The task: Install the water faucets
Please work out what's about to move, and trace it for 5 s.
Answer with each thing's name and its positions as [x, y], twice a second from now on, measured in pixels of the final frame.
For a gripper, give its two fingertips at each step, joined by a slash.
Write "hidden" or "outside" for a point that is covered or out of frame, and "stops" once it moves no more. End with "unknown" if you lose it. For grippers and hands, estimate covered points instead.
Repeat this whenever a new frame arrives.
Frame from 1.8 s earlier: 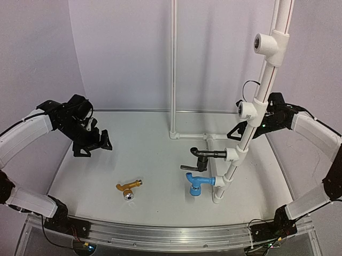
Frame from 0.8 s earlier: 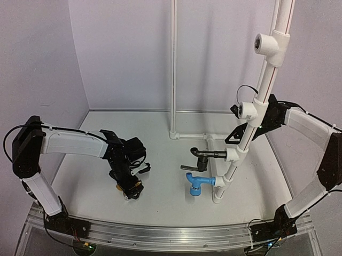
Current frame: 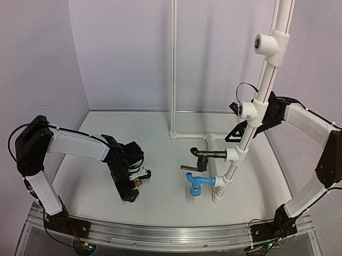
orange faucet: [129, 189] [135, 177] [159, 147] [170, 145] [177, 146] [179, 144] [180, 143] [180, 142] [184, 124] [185, 108] [180, 102]
left gripper: [130, 201]/[133, 199] [137, 188]/[140, 186] [161, 159]/[164, 157] [172, 158]/[174, 154] [178, 159]/[180, 156] [181, 158]/[183, 154] [182, 157]/[184, 153] [186, 156]/[187, 150] [164, 125]/[174, 116] [155, 106]/[169, 93] [171, 110]/[179, 95]
right gripper: [225, 141]/[225, 138] [220, 142]/[220, 140] [208, 141]/[205, 137] [198, 143]/[195, 138] [193, 142]/[191, 137] [190, 142]/[188, 137] [188, 142]/[187, 138] [187, 140]/[186, 136] [193, 122]/[192, 117] [195, 107]/[195, 101] [191, 101]/[191, 95]

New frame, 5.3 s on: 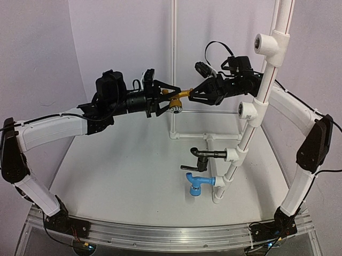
orange faucet: [177, 99] [178, 99] [179, 100] [175, 99] [169, 95] [168, 95] [168, 96] [170, 92] [176, 87] [185, 86] [196, 82]
white pipe frame: [244, 93] [244, 93] [244, 93] [244, 93] [244, 93] [244, 93] [244, 93] [235, 90] [223, 85] [218, 82] [216, 81]
dark metal faucet: [203, 159] [203, 159] [203, 159] [203, 159] [203, 159] [203, 159] [203, 159] [199, 153] [195, 142] [193, 134] [192, 131]
blue faucet: [198, 183] [198, 183] [198, 183] [198, 183] [198, 183] [198, 183] [198, 183] [195, 178] [192, 168] [191, 160] [190, 158]
left gripper: [174, 104]/[181, 90] [178, 100]/[182, 91] [181, 97]/[184, 93] [176, 96]/[179, 92] [170, 93]/[173, 88] [168, 92]/[171, 88] [169, 94]/[172, 90] [172, 88]/[174, 84] [179, 83]/[181, 79] [189, 82]/[192, 77] [198, 78]/[201, 72]
right gripper: [189, 99]/[190, 93] [188, 99]/[190, 92] [189, 99]/[191, 91] [225, 100]/[227, 90] [270, 99]/[271, 92] [278, 108]/[270, 95] [260, 117]/[249, 101] [238, 115]/[233, 103] [229, 104]/[229, 94] [225, 96]/[226, 86] [223, 93]/[225, 83]

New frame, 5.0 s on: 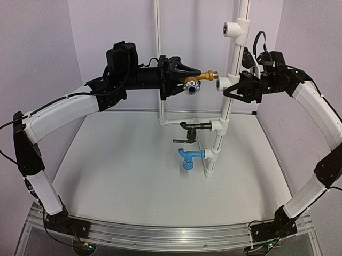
orange faucet: [196, 82] [198, 86] [199, 88] [200, 88] [200, 88] [199, 89] [199, 89] [200, 92] [194, 93] [193, 92] [199, 88]
left gripper: [198, 78]/[201, 72] [199, 84]/[202, 78] [200, 86]/[204, 79] [202, 87]/[206, 80] [203, 87]/[207, 80] [203, 86]/[206, 81] [204, 82]/[207, 84] [204, 83]/[208, 88] [197, 86]/[200, 87] [195, 88]/[199, 84] [201, 87]/[205, 80]

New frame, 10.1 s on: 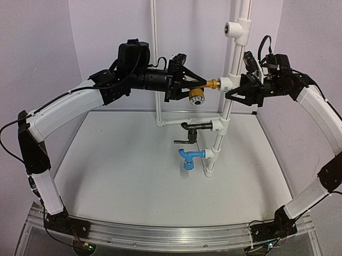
orange faucet: [200, 90] [199, 90] [198, 91] [196, 88] [196, 85] [198, 82] [198, 82] [198, 82] [198, 81] [198, 78] [197, 76]
left gripper: [204, 87]/[207, 82] [203, 85]/[206, 86] [202, 83]/[205, 90] [201, 80]/[203, 96] [190, 70]/[195, 96] [176, 65]/[186, 88] [175, 85]/[181, 71] [184, 94]/[187, 62] [195, 90]/[197, 67] [196, 84]/[199, 72] [193, 80]/[196, 78]

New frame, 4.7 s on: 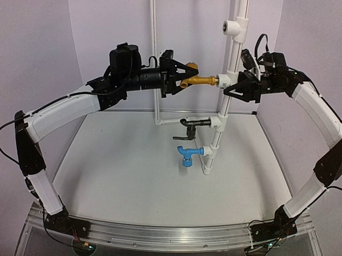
left gripper: [196, 81]/[199, 72] [190, 79]/[193, 82] [185, 78]/[187, 93] [179, 67]/[187, 87] [190, 70]/[197, 83] [195, 67]/[203, 79] [201, 63]/[209, 78] [207, 67]/[212, 83] [214, 73]/[219, 91] [208, 83]/[212, 94] [207, 95]/[214, 109]
right gripper: [223, 93]/[225, 82] [223, 93]/[225, 82] [223, 92]/[225, 82] [223, 92]/[225, 82] [227, 85]/[225, 76] [229, 67]/[223, 64] [226, 58]/[223, 55] [226, 58]/[224, 55] stops

